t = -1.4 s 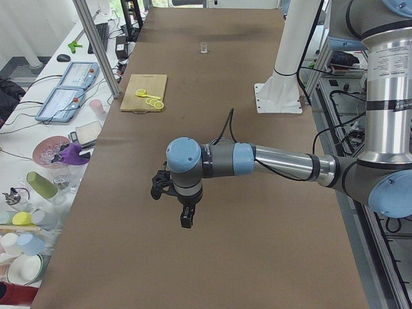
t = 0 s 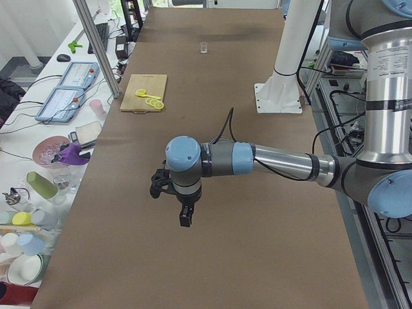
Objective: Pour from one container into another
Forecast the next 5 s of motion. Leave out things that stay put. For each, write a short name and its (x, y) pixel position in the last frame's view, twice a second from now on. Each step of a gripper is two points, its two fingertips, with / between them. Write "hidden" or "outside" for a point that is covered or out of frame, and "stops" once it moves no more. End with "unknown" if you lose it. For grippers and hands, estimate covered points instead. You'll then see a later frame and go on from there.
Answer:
robot's left gripper: (188, 222)/(194, 198) (184, 216)/(190, 192) (175, 210)/(184, 186) (163, 201)/(174, 179) (149, 190)/(162, 169) (142, 172)/(155, 153) (139, 147)/(152, 131) (142, 127)/(155, 113) (153, 120)/(164, 107) (167, 126)/(175, 113) (182, 136)/(187, 122)
robot's right gripper: (216, 5)/outside (216, 5)/outside (216, 5)/outside (216, 5)/outside (216, 6)/(216, 0) (217, 6)/(216, 1) (216, 6)/(216, 1) (215, 6)/(214, 2) (211, 9)/(207, 5) (212, 16)/(205, 13) (207, 25)/(198, 23)

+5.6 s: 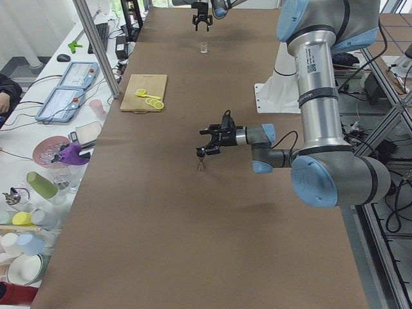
robot's left gripper: (196, 148)/(199, 133) (199, 156)/(200, 141) (203, 158)/(203, 143) (205, 159)/(205, 144) (205, 159)/(205, 144) (205, 161)/(205, 146) (205, 162)/(205, 147) (205, 164)/(205, 149) (202, 165)/(201, 150) (199, 167)/(198, 152) (198, 166)/(197, 153)
robot's right gripper: (207, 32)/(197, 32) (210, 37)/(199, 38) (211, 38)/(200, 40) (213, 41)/(202, 42) (211, 42)/(200, 43) (209, 43)/(197, 44) (208, 43)/(196, 44) (209, 44)/(197, 46) (209, 45)/(198, 47) stops

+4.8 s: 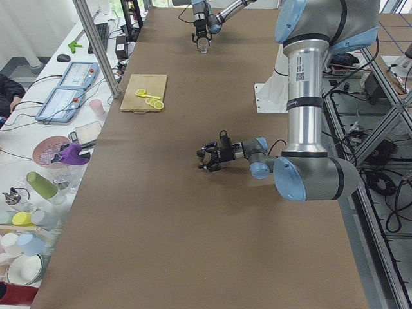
steel jigger: (202, 160) (202, 160) (201, 160) (201, 159) (201, 159) (199, 153) (197, 146) (195, 138) (192, 126) (188, 111) (187, 94)
small clear glass cup: (204, 48) (204, 48) (204, 47) (204, 47) (203, 46) (200, 41) (195, 35) (191, 29) (187, 28) (183, 30) (182, 31)
robot's left gripper: (198, 167)/(197, 153) (197, 165)/(196, 156) (196, 165)/(195, 157) (196, 164)/(195, 159) (195, 163)/(195, 159) (195, 161)/(195, 158) (193, 156)/(193, 152) (190, 145)/(190, 142) (185, 128)/(185, 125) (182, 115)/(183, 113) (182, 98)/(184, 96)
robot's right gripper: (209, 48)/(199, 49) (210, 48)/(199, 50) (209, 49)/(200, 50) (208, 50)/(202, 51) (208, 49)/(202, 50) (203, 43)/(197, 44) (198, 36)/(192, 36) (194, 31)/(188, 30) (189, 32)/(183, 31) (185, 34)/(179, 32) (185, 37)/(179, 35)

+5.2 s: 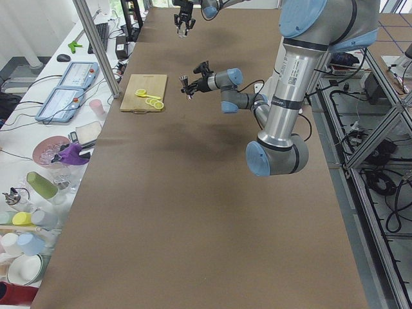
small clear glass cup: (182, 32) (183, 33) (183, 34) (184, 35) (185, 39) (187, 40) (188, 41) stops
robot's left gripper: (182, 91)/(184, 89) (185, 81)/(188, 80) (183, 77)/(186, 77) (176, 78)/(179, 78) (179, 75)/(182, 75) (185, 69)/(189, 69) stops
robot's right gripper: (185, 37)/(179, 35) (185, 37)/(178, 36) (183, 37)/(176, 35) (188, 41)/(181, 40) (190, 45)/(183, 44) (192, 48)/(184, 47) (194, 48)/(187, 47) stops

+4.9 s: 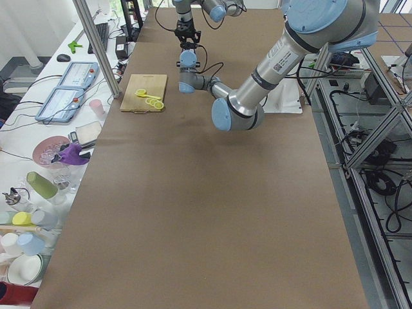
small clear glass cup: (189, 44) hidden hidden hidden hidden hidden hidden hidden hidden (191, 28) (193, 23)
robot's right gripper: (196, 49)/(189, 49) (195, 49)/(187, 49) (194, 50)/(187, 51) (195, 51)/(188, 52) (196, 50)/(189, 51) (197, 49)/(190, 50) (197, 47)/(189, 48) (198, 44)/(191, 44) (194, 42)/(187, 42) (195, 33)/(188, 33) (196, 25)/(190, 25)

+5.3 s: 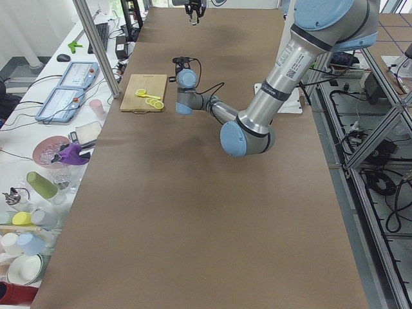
steel jigger: hidden hidden hidden (162, 99) (167, 109) (173, 119) (176, 125) (178, 130) (177, 133) (176, 135) (176, 136)
small clear glass cup: (194, 19) (196, 23) (198, 27) (199, 32) (198, 37) (197, 42) stops
robot's left gripper: (178, 79)/(182, 79) (169, 85)/(172, 84) (158, 92)/(161, 91) (154, 103)/(157, 100) (159, 115)/(161, 112) (167, 124)/(169, 121) (172, 130)/(173, 127) (173, 135)/(173, 132) (173, 138)/(174, 136) (172, 140)/(172, 137) (167, 142)/(167, 139)
robot's right gripper: (198, 24)/(192, 23) (203, 27)/(197, 24) (201, 31)/(197, 29) (200, 38)/(195, 35) (200, 43)/(195, 41) (199, 46)/(194, 44) (199, 47)/(194, 44) (202, 47)/(194, 42) (206, 44)/(197, 40) (208, 34)/(200, 30) (213, 24)/(209, 21)

